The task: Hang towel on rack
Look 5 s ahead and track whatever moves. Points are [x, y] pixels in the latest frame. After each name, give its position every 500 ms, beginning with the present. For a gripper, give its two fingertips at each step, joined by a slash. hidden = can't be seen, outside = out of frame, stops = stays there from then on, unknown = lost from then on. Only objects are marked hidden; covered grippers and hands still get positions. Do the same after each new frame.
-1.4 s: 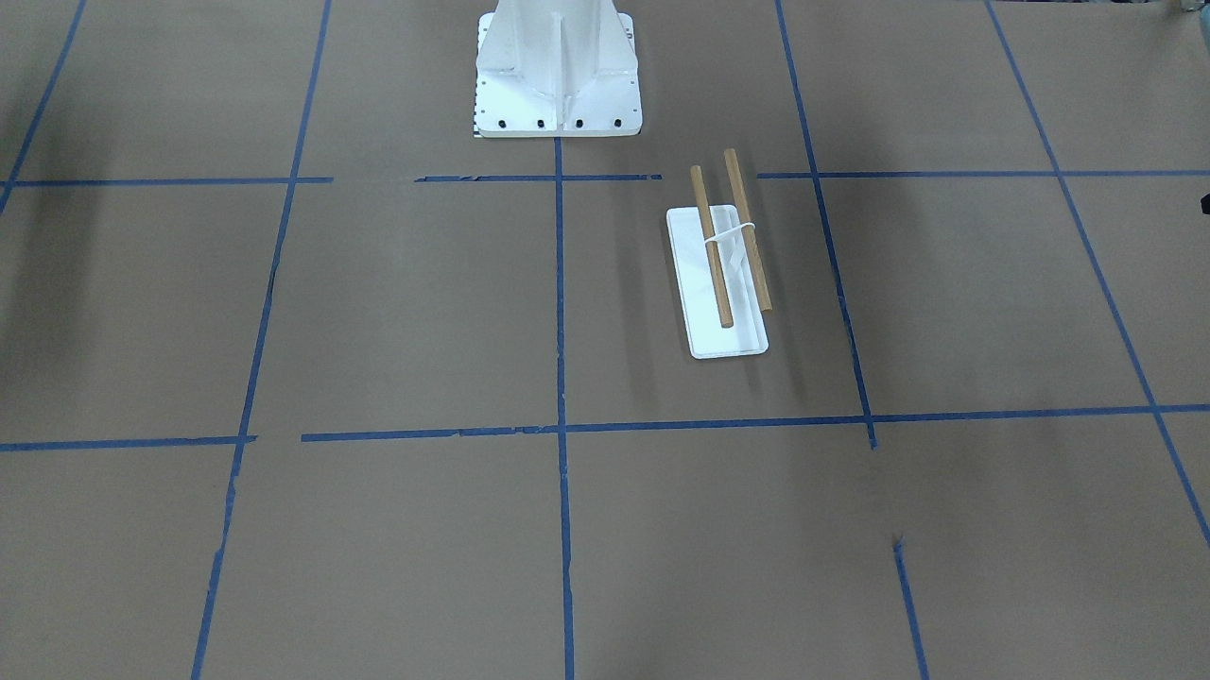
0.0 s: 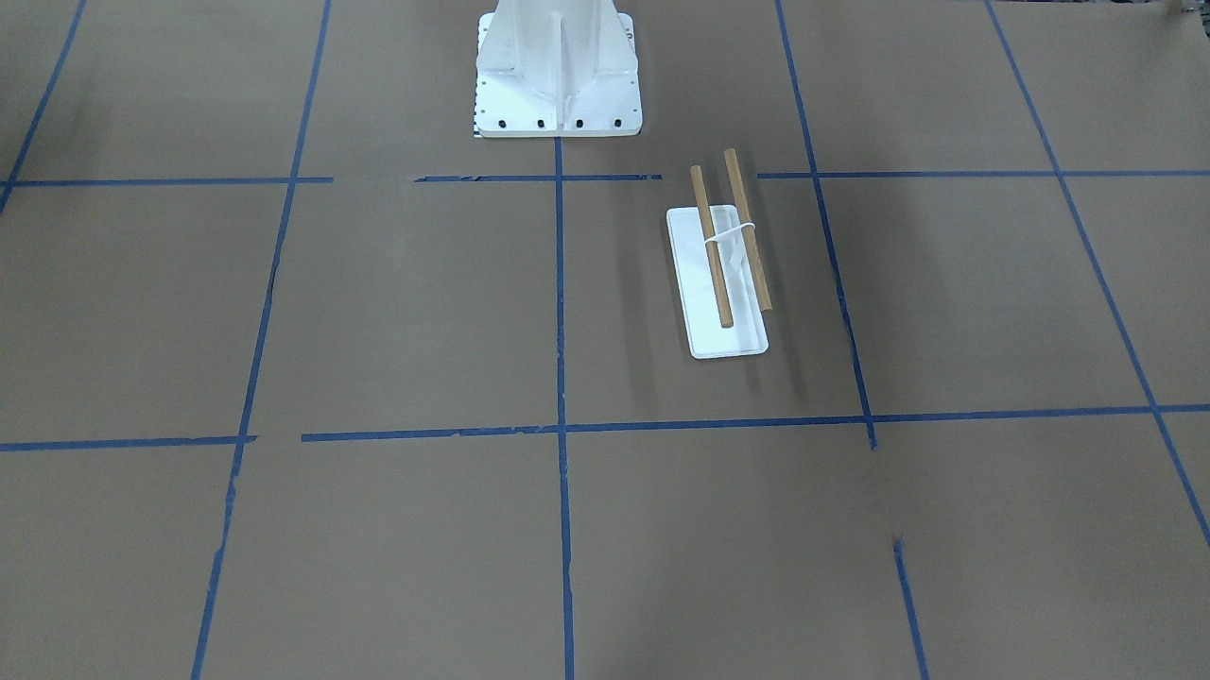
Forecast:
purple towel: hidden hidden hidden hidden hidden hidden hidden hidden hidden [134, 425] [282, 403]
robot's left gripper: outside outside outside outside outside outside outside outside outside outside/[1149, 271] [976, 286]/[909, 261]
robot's right gripper: outside outside outside outside outside outside outside outside outside [69, 354]/[68, 354] [309, 298]/[309, 298]

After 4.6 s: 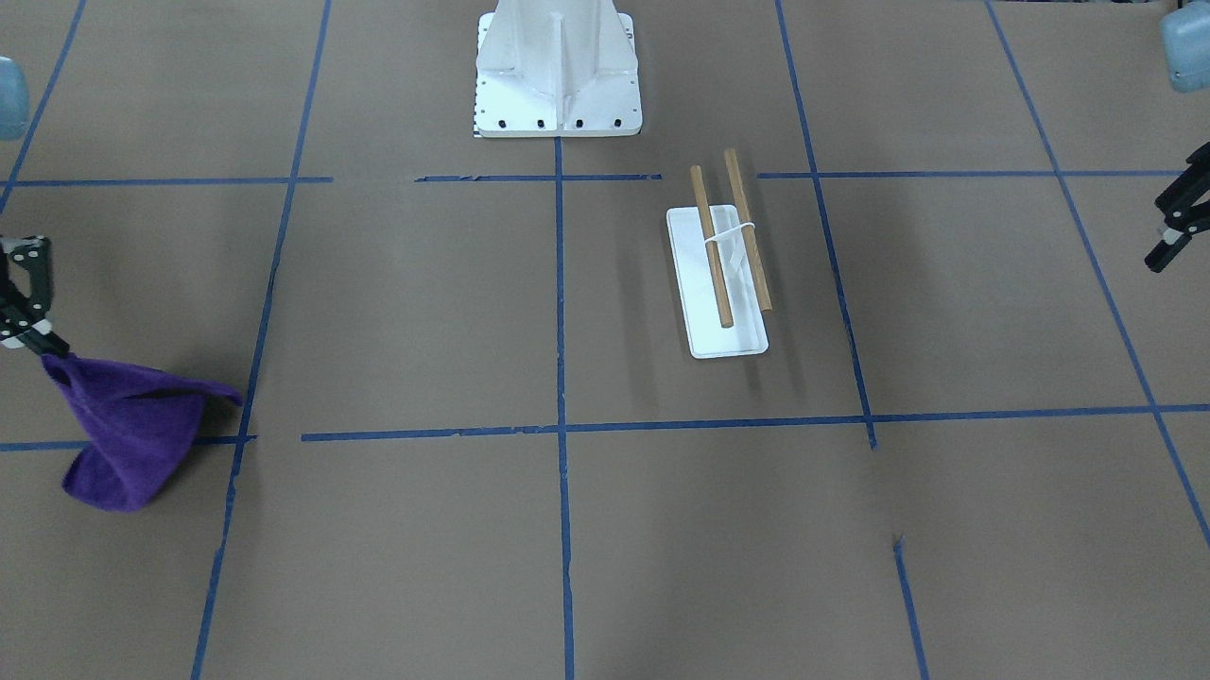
purple towel: [134, 425] [318, 391] [464, 322] [503, 295] [540, 268] [552, 253] [552, 245] [552, 245] [583, 262] [623, 283] [659, 301]
robot's left gripper: [1196, 308]/[1105, 272] [915, 283]/[853, 265] [737, 275]/[684, 276] [644, 258]/[601, 263] [600, 239]/[556, 244] [588, 237]/[543, 242] [581, 239]/[548, 243] [567, 240]/[566, 240] [570, 241]/[569, 241] [617, 249]/[617, 249] [726, 261]/[725, 261]
robot's right gripper: [130, 344]/[129, 345] [345, 286]/[345, 287] [455, 218]/[454, 219] [501, 193]/[500, 194] [524, 162]/[523, 163] [543, 135]/[542, 135] [542, 134]/[541, 135] [538, 139]/[537, 140] [534, 140]/[512, 165] [472, 172]/[410, 226] [282, 271]/[200, 305]

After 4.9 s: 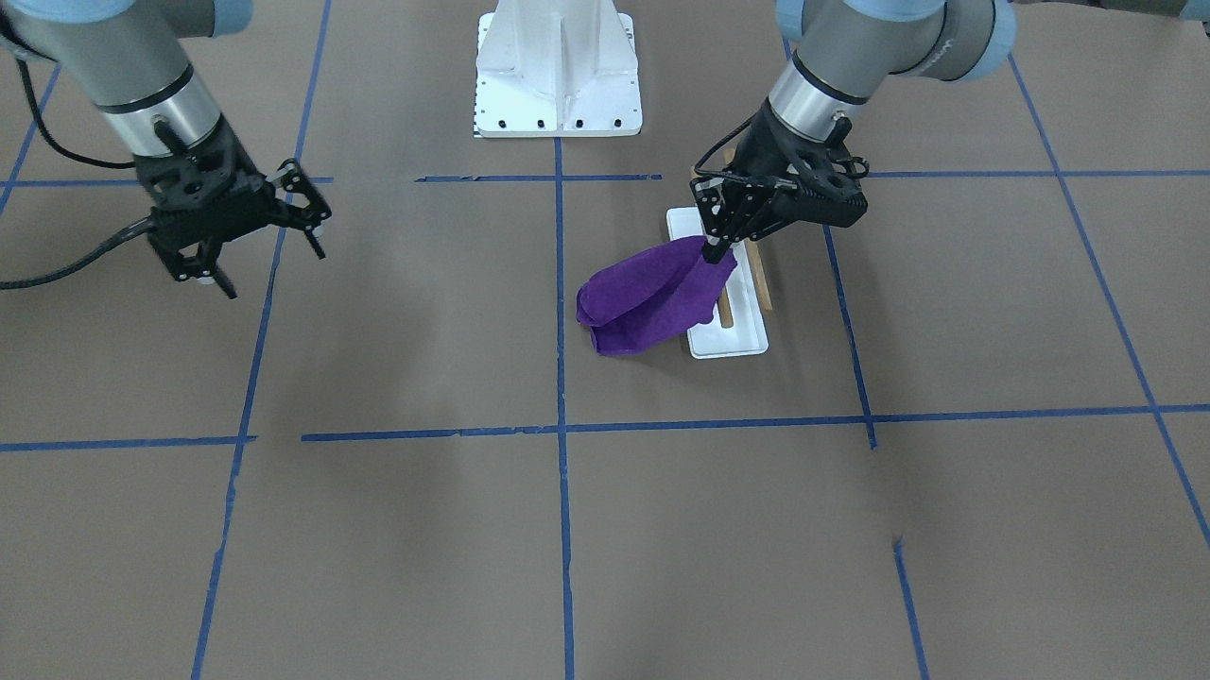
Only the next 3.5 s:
purple towel: [654, 300] [676, 302] [699, 303] [718, 304] stops
robot's left gripper: [703, 258]/[702, 258] [813, 279]/[813, 279] [850, 290]/[850, 290] [893, 299]/[858, 290] [1116, 313]/[1034, 289] outside/[1190, 276] outside outside
robot's right gripper: [327, 252]/[248, 288] [80, 317]/outside outside outside outside outside stops

